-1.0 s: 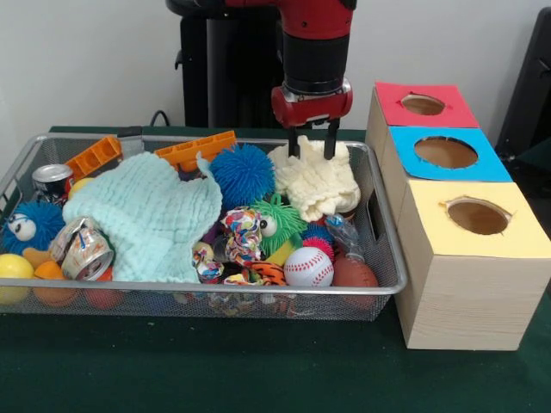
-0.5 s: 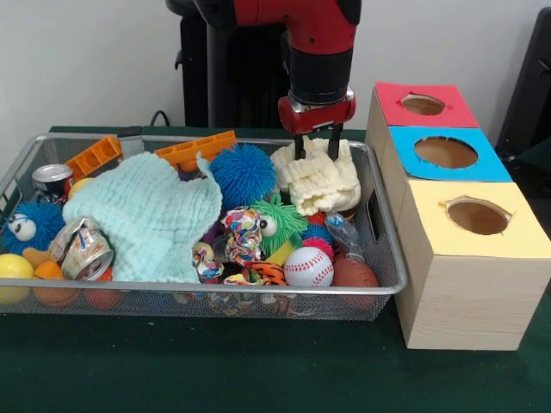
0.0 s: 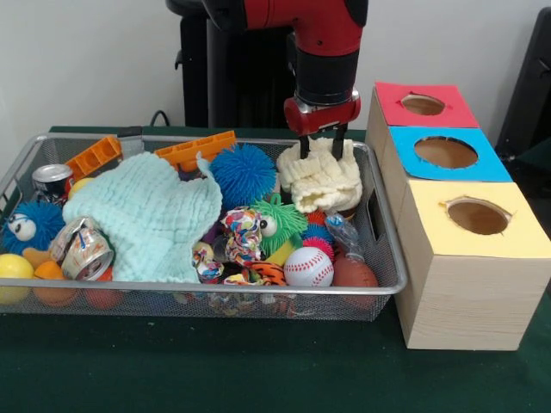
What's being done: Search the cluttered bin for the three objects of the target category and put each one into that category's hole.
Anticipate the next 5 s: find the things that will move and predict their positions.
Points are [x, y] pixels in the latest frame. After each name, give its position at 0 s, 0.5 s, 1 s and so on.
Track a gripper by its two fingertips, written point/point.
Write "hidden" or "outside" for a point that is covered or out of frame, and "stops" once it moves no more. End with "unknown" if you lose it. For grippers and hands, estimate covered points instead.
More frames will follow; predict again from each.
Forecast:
cream cloth: [320, 175] [322, 176] [323, 176] [312, 169] [286, 148] [257, 119] [231, 105] [204, 100] [179, 101] [168, 106] [148, 108]
gripper: [331, 161]/[309, 168] [323, 165]/[319, 167] [321, 166]/[321, 166] [308, 150]/[308, 150] [264, 111]/[264, 111] [239, 79]/[239, 79] [215, 70]/[215, 70] [189, 67]/[189, 67] [160, 68]/[159, 68] [149, 74]/[149, 74] [129, 75]/[129, 75]

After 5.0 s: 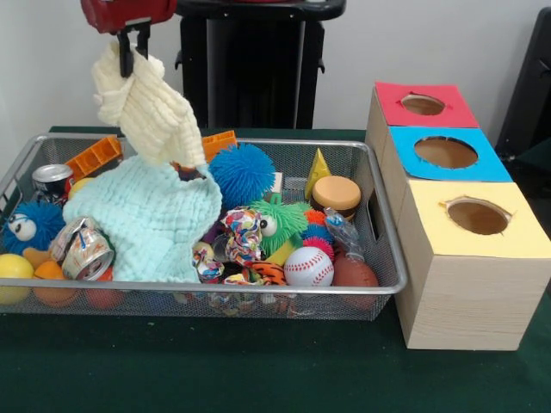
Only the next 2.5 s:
cream cloth: [148, 108] [127, 108] [117, 116] [106, 118] [79, 103] [61, 87]
gripper: [129, 75]/[129, 75] [110, 76]/[110, 76] [103, 87]/[103, 87] [86, 90]/[86, 90] [63, 75]/[63, 75] [42, 48]/[38, 49]

